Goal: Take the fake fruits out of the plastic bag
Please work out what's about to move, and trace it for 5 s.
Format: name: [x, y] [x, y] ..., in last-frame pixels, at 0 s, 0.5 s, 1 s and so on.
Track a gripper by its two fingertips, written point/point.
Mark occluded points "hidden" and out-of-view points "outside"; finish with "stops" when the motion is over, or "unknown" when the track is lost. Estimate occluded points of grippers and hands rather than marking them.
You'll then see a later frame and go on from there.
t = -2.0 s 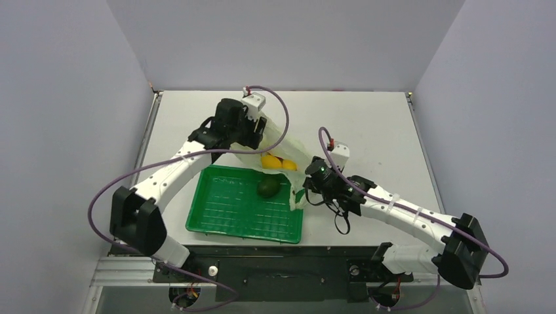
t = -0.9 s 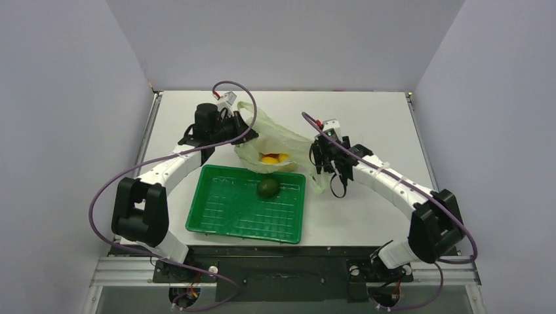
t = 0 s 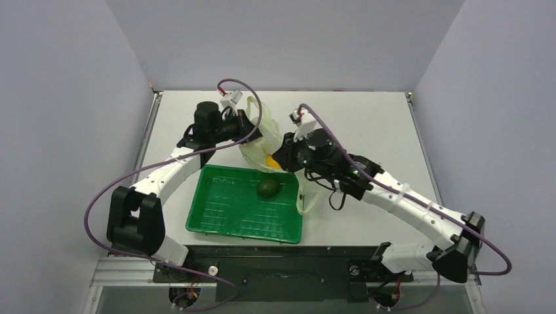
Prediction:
pale green plastic bag: [273, 149] [269, 142] [265, 133] [266, 131] [268, 134] [268, 134] [267, 133] [267, 137] stops
yellow lemon: [274, 161] [275, 161] [268, 151] [262, 145] [262, 145] [263, 143] [262, 139] [266, 143] [266, 143] [265, 140] [264, 135]
robot's left gripper: [264, 133]/[264, 133] [257, 129]/[257, 129] [249, 124]/[249, 124] [249, 123]/[249, 123] [249, 125]/[249, 125] [250, 126]/[250, 126] [250, 130]/[250, 130] [251, 140]/[251, 140] stops
robot's right gripper: [274, 156]/[275, 155] [285, 153]/[285, 153] [276, 118]/[281, 117] [265, 143]/[274, 141] [254, 148]/[272, 144] [255, 155]/[272, 151] [265, 146]/[266, 146] [264, 136]/[274, 135] [259, 144]/[275, 141] [259, 138]/[269, 136] [259, 141]/[270, 140]

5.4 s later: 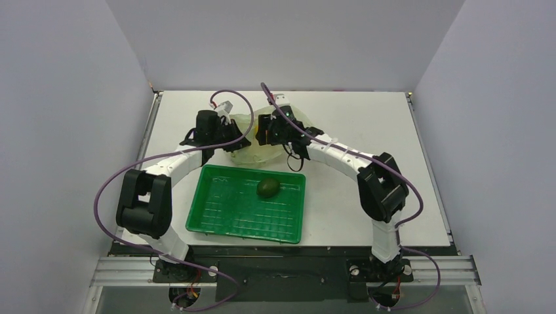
pale green plastic bag: [268, 137] [271, 136] [274, 136] [276, 136] [276, 136] [276, 137] [281, 139] [303, 147] [334, 164] [343, 174] [341, 173]
yellow lemon: [263, 131] hidden hidden hidden [288, 203] stops
long yellow mango: hidden hidden [274, 133] [274, 133] [274, 133] [274, 133] hidden [282, 141] hidden [336, 183] [334, 180]
robot's left gripper: [251, 143]/[251, 143] [249, 141]/[249, 141] [248, 139]/[248, 139] [249, 141]/[249, 141] [249, 140]/[249, 140] [251, 137]/[251, 137] [256, 139]/[256, 139] [287, 147]/[287, 147] [341, 176]/[341, 176] [337, 174]/[337, 174] [310, 174]/[310, 174]
robot's right gripper: [258, 137]/[270, 135] [267, 161]/[279, 157] [276, 198]/[288, 193] [280, 202]/[293, 195] [273, 194]/[290, 186] [267, 152]/[276, 150] [265, 139]/[273, 138] [313, 146]/[322, 147] [353, 170]/[363, 175] [342, 179]/[349, 183] [330, 175]/[341, 180]

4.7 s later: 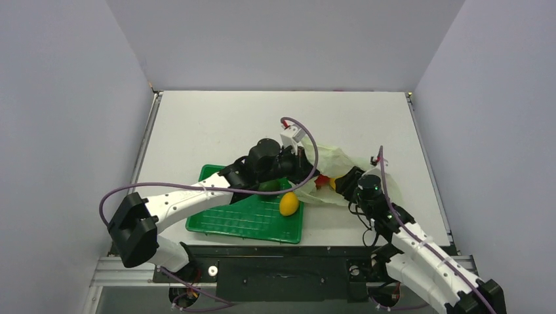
pale green plastic bag: [342, 174] [341, 173] [339, 170] [331, 167] [329, 177] [325, 184] [316, 172] [307, 161] [300, 150] [292, 144] [286, 142]
dark green avocado: [268, 187] hidden hidden hidden hidden [269, 199] stops
yellow lemon: [288, 203] [288, 203] [288, 203] [288, 203] [287, 209] [286, 215] stops
round red fruit: [322, 181] [320, 179] [319, 177] hidden hidden hidden hidden [295, 166] [291, 160] [284, 149] [280, 144]
long yellow mango: [336, 183] [333, 178] [330, 174] hidden hidden [329, 186] [322, 177] [316, 169] [308, 159] hidden hidden
robot's left gripper: [320, 171]/[320, 171] [309, 177]/[309, 177] [308, 180]/[308, 180] [307, 181]/[307, 181] [317, 183]/[317, 183] [314, 195]/[314, 195] [307, 155]/[307, 155] [301, 154]/[301, 154] [276, 150]/[276, 150] [269, 150]/[269, 150] [262, 147]/[262, 147]
robot's right gripper: [336, 181]/[344, 185] [327, 169]/[340, 174] [316, 161]/[326, 163] [299, 160]/[313, 163] [334, 147]/[350, 158] [347, 169]/[359, 176] [316, 186]/[329, 188] [309, 153]/[324, 158] [289, 146]/[303, 148] [277, 146]/[296, 145] [272, 149]/[290, 147]

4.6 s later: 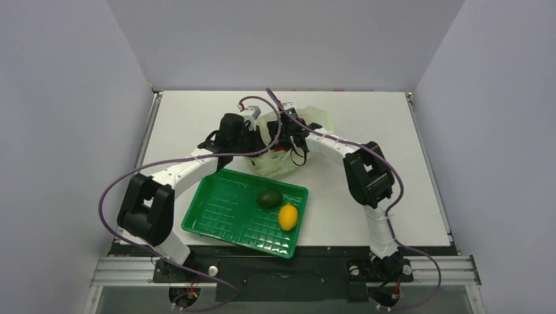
pale green plastic bag: [289, 142] [285, 141] [289, 145] [291, 148] [294, 148] [295, 149] stops
round red fruit: [281, 146] [279, 144] [285, 148] [289, 150] [292, 142] [292, 141] hidden hidden hidden hidden [266, 217]
robot's left gripper: [268, 149]/[268, 149] [262, 148]/[262, 148] [259, 155]/[259, 155] [260, 157]/[260, 157] [266, 167]/[266, 167] stops
robot's right gripper: [271, 145]/[290, 143] [274, 151]/[293, 148] [281, 149]/[301, 146] [282, 158]/[299, 154] [284, 146]/[299, 143] [286, 149]/[301, 147] [273, 156]/[286, 154] [262, 216]/[276, 208] [257, 232]/[271, 222] [256, 232]/[274, 218] [263, 190]/[279, 184]

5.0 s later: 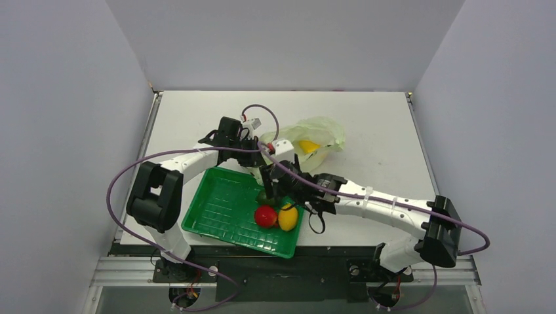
long yellow mango: [310, 147] [308, 150] hidden hidden [311, 154] [302, 149] [294, 150] [290, 164] [296, 162] stops
robot's left gripper: [267, 166]/[267, 166] [271, 162]/[271, 162] [266, 154]/[266, 154] [265, 153]/[265, 153] [266, 156]/[266, 156] [267, 160]/[267, 160] [268, 162]/[268, 162] [268, 162]/[268, 162] [272, 167]/[272, 167] stops
robot's right gripper: [267, 183]/[282, 178] [295, 142]/[303, 141] [300, 145]/[309, 143] [299, 149]/[315, 144] [305, 152]/[316, 150] [294, 140]/[306, 139] [283, 135]/[294, 136] [279, 155]/[288, 157] [283, 157]/[302, 156] [290, 161]/[307, 157] [291, 165]/[305, 161]

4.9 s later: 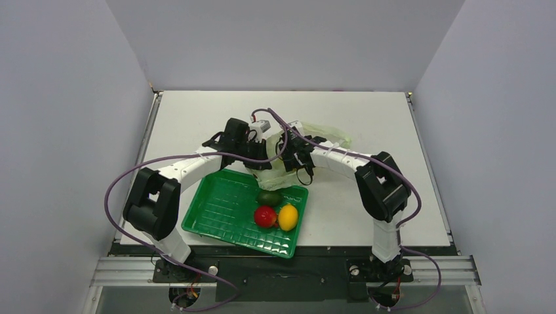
pale green plastic bag: [297, 155] [295, 154] [295, 156] [289, 155] [282, 132] [274, 111] [267, 114] [264, 115] stops
long yellow mango: [295, 160] [295, 160] [296, 149] [293, 139] [305, 152] [315, 162] [304, 168] [270, 192] [226, 217] [228, 222] [230, 226]
robot's left gripper: [272, 168]/[272, 168] [272, 168]/[272, 168] [272, 168]/[272, 168] [266, 163]/[266, 163] [263, 127]/[263, 127] [249, 88]/[254, 88] [222, 114]/[233, 111] [207, 141]/[220, 141] [180, 156]/[196, 157] stops
robot's right gripper: [291, 166]/[306, 162] [291, 163]/[304, 159] [291, 154]/[304, 151] [289, 148]/[302, 147] [301, 166]/[314, 163] [312, 174]/[325, 171] [304, 177]/[317, 174] [268, 202]/[281, 196] [229, 227]/[239, 215] [234, 231]/[245, 218] [233, 220]/[248, 204]

